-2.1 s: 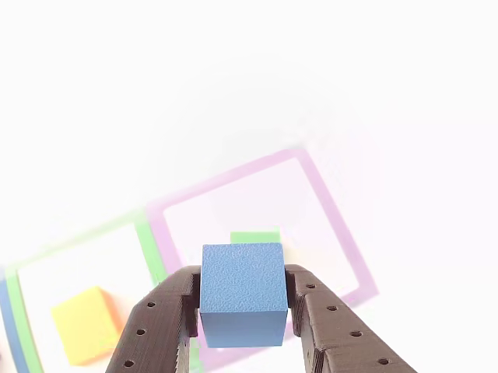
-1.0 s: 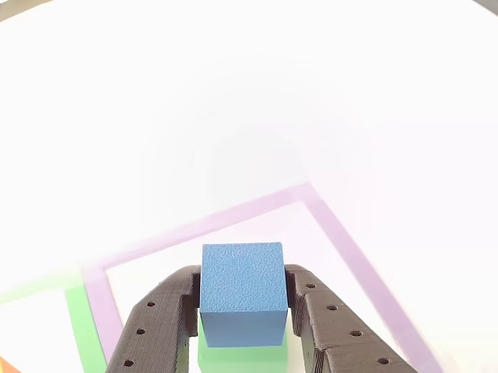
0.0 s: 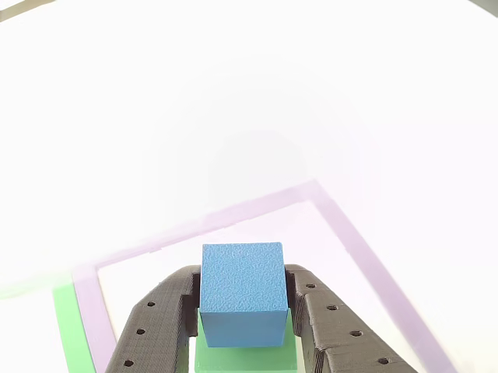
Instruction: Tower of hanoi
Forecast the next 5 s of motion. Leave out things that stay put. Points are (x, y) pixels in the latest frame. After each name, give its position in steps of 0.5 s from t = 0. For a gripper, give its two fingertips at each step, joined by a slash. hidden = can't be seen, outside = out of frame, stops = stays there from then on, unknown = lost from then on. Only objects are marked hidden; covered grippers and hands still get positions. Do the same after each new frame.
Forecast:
small blue cube: (244, 294) (244, 294) (229, 285) (262, 291) (311, 274) (366, 172) (390, 156) (439, 228) (457, 244) (470, 235) (484, 225)
orange block: hidden (0, 371) hidden hidden (129, 337) (207, 204) (232, 177) (226, 267) (190, 311) (184, 310) (187, 303)
green block: (246, 347) (252, 336) (240, 328) (270, 318) (313, 285) (364, 183) (387, 168) (431, 246) (446, 272) (462, 267) (480, 259)
robot gripper: (198, 270)/(288, 268) (198, 270)/(288, 268) (120, 272)/(286, 268) (123, 272)/(286, 268) (161, 271)/(286, 268) (233, 272)/(286, 268) (175, 269)/(286, 268) (47, 286)/(286, 268) (4, 294)/(286, 268) (13, 292)/(286, 268) (29, 287)/(286, 268)

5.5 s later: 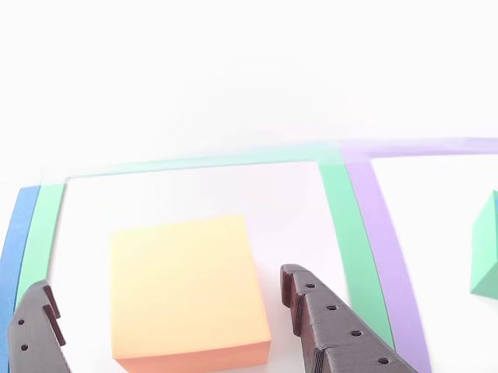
small blue cube: (496, 214) hidden hidden (475, 268) (467, 238) hidden hidden hidden hidden hidden hidden
orange block: (190, 297) (211, 297) (215, 297) stops
green block: (496, 250) (496, 253) (496, 276) (468, 282) (456, 248) hidden hidden hidden hidden hidden hidden
robot gripper: (45, 283)/(286, 268) (118, 272)/(288, 268) (132, 270)/(289, 268) stops

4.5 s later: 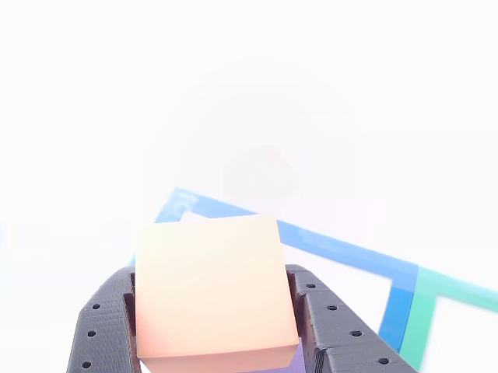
small blue cube: hidden hidden hidden hidden hidden hidden hidden (403, 178) (349, 162) (291, 172) (260, 228)
orange block: (215, 297) (215, 297) (215, 297) (215, 297) (210, 297) (183, 288) (132, 249) (92, 200) (44, 201) (8, 259) hidden
green block: hidden hidden hidden hidden hidden hidden (496, 307) (438, 236) (348, 173) (293, 181) (265, 239)
robot gripper: (132, 270)/(289, 268) (132, 270)/(289, 268) (132, 270)/(289, 268) (132, 270)/(289, 268) (122, 271)/(287, 268) (100, 276)/(286, 268) (177, 271)/(286, 268) (230, 271)/(286, 268) (245, 272)/(286, 268) (172, 272)/(286, 268) (77, 280)/(286, 268)

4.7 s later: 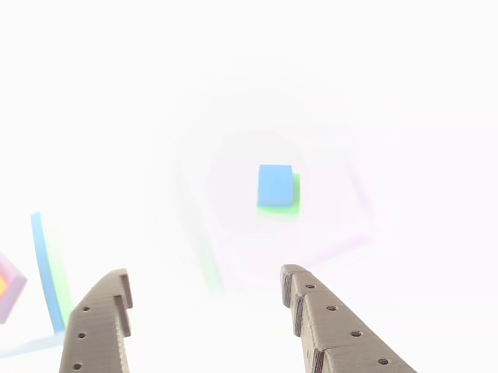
small blue cube: (275, 185) (250, 257) (232, 295) (231, 297) (230, 299) (230, 301) (237, 296) (244, 296) stops
orange block: (0, 288) hidden hidden hidden hidden hidden hidden hidden hidden (44, 224) (60, 224)
green block: (279, 194) (257, 270) (241, 309) (241, 318) (241, 326) (241, 335) (247, 330) (254, 330) (315, 309) (363, 198) (395, 221)
robot gripper: (124, 272)/(286, 268) (46, 285)/(286, 268) (26, 291)/(286, 268) (46, 286)/(286, 268) (66, 281)/(286, 268) (86, 277)/(286, 268) (170, 269)/(286, 268) (198, 270)/(287, 268) stops

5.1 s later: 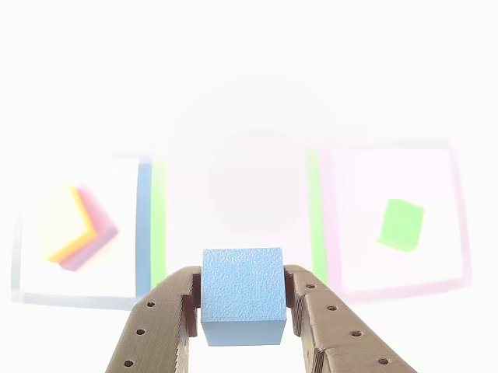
small blue cube: (244, 296) (244, 296) (244, 296) (244, 296) (244, 296) (238, 292) (206, 318) (153, 303) (127, 255) (95, 237) hidden
orange block: (63, 224) (0, 280) hidden hidden hidden hidden hidden hidden (2, 263) hidden hidden
green block: (402, 225) (470, 285) (496, 294) (496, 276) hidden hidden (496, 291) (426, 257) (321, 205) (246, 171) (203, 226)
robot gripper: (198, 270)/(287, 268) (198, 270)/(287, 268) (198, 270)/(287, 268) (198, 270)/(287, 268) (198, 270)/(287, 268) (188, 269)/(286, 268) (140, 270)/(286, 268) (180, 270)/(286, 268) (234, 271)/(286, 268) (208, 269)/(286, 268) (113, 278)/(286, 268)

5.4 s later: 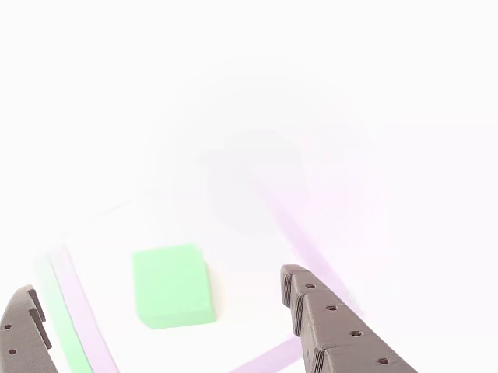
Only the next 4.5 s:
small blue cube: hidden hidden hidden hidden hidden hidden hidden (100, 320) (249, 246) (310, 245)
orange block: hidden hidden hidden hidden hidden hidden hidden hidden (93, 222) (167, 202)
green block: (174, 286) (174, 286) (180, 297) (188, 283) (187, 277) (209, 272) (227, 267) stops
robot gripper: (30, 288)/(286, 268) (30, 287)/(286, 268) (30, 287)/(286, 268) (45, 282)/(286, 268) (93, 274)/(286, 268) (133, 271)/(287, 268) (165, 269)/(288, 268) stops

